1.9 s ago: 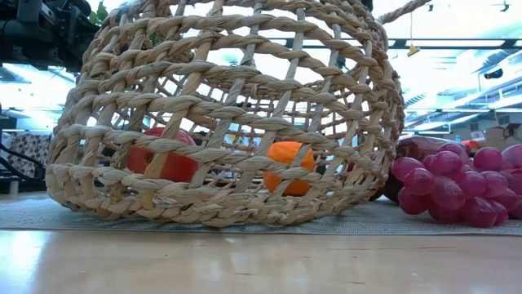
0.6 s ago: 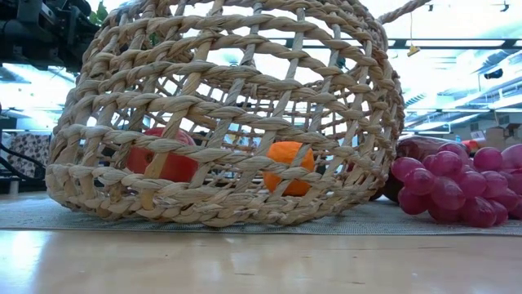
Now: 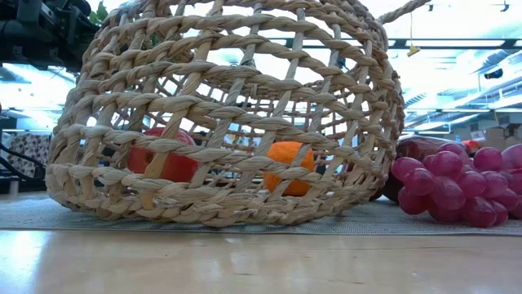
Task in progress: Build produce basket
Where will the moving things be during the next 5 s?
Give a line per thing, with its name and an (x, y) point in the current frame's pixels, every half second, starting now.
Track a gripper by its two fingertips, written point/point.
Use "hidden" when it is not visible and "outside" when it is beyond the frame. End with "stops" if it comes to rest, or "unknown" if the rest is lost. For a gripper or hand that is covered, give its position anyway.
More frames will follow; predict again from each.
green cucumber: hidden hidden hidden hidden (208, 73) (242, 120) (288, 181) stops
black robot gripper: outside outside outside outside (242, 109)/(237, 95) (249, 90)/(244, 77) (272, 47)/(268, 34) outside (437, 98)/(429, 64) (436, 121)/(431, 106) (436, 137)/(440, 132)

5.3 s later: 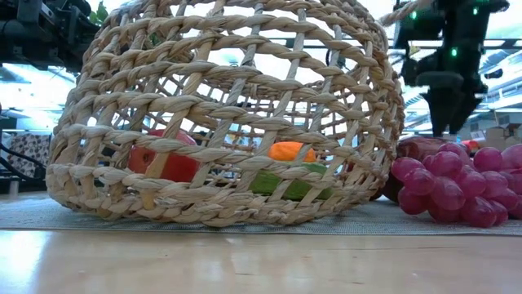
black robot gripper: (437, 138)/(453, 135) (440, 168)/(457, 165) (425, 160)/(438, 157) (414, 147)/(418, 145) (417, 132)/(409, 128) (433, 142)/(441, 137) (438, 66)/(435, 62) (491, 56)/(486, 51) outside outside outside

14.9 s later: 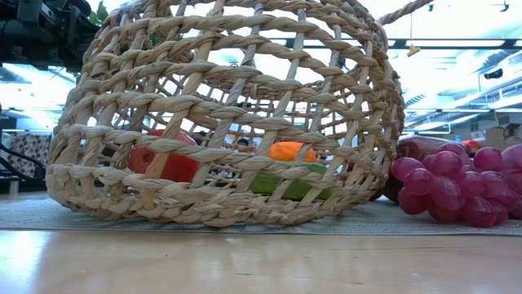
yellow bell pepper: hidden hidden hidden hidden hidden hidden hidden hidden (228, 2) (246, 29) (268, 51)
black robot gripper: outside outside outside outside outside outside outside outside outside (250, 7)/(258, 38) (266, 33)/(279, 59)

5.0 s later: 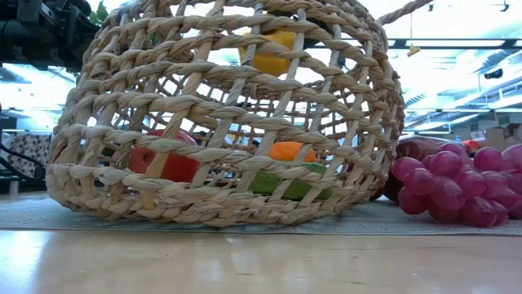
yellow bell pepper: (268, 51) (277, 83) (277, 89) (276, 93) (269, 102) (228, 122) (188, 143) (163, 155) stops
black robot gripper: (266, 33)/(279, 59) (272, 66)/(287, 87) (272, 70)/(289, 90) (271, 76)/(290, 94) (289, 83)/(311, 96) (370, 96)/(382, 97) (452, 108)/(453, 98) (514, 128)/(512, 116) outside outside outside

